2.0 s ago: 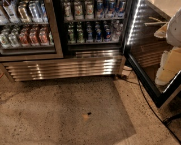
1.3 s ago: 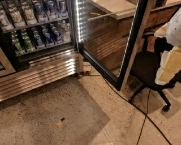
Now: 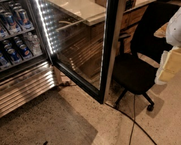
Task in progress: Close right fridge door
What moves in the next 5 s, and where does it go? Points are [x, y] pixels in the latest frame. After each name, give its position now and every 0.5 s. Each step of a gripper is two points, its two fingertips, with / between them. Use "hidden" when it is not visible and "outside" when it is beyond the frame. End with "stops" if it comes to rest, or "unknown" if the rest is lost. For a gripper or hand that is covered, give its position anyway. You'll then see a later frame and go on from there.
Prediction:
robot gripper: [154, 35]/[158, 83] [154, 35]/[158, 83] [151, 41]/[152, 85] [144, 47]/[144, 87] [135, 47]/[136, 88] [130, 48]/[132, 89] [132, 49]/[134, 88] [133, 51]/[136, 87] [132, 54]/[134, 85] [130, 62]/[132, 77] [130, 67]/[132, 70]

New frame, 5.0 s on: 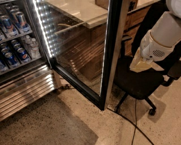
glass fridge door with steel frame: [84, 45] [84, 45] [84, 45] [84, 45] [84, 45] [84, 45] [84, 45] [84, 45] [95, 46] [112, 46] [116, 47]
robot gripper: [130, 67]/[132, 70] [130, 66]/[131, 69] [129, 56]/[131, 58] [129, 57]/[130, 59] [128, 56]/[129, 58] [127, 54]/[129, 56] [128, 55]/[129, 57] [128, 55]/[129, 57] [128, 54]/[129, 56] [128, 52]/[129, 54] [127, 51]/[129, 53]

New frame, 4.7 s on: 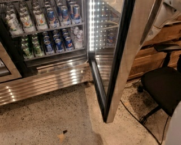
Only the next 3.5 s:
glass fridge door with steel frame: [117, 47] [115, 48] [112, 49] [111, 49] [112, 49] [113, 48] [112, 47] [111, 46]

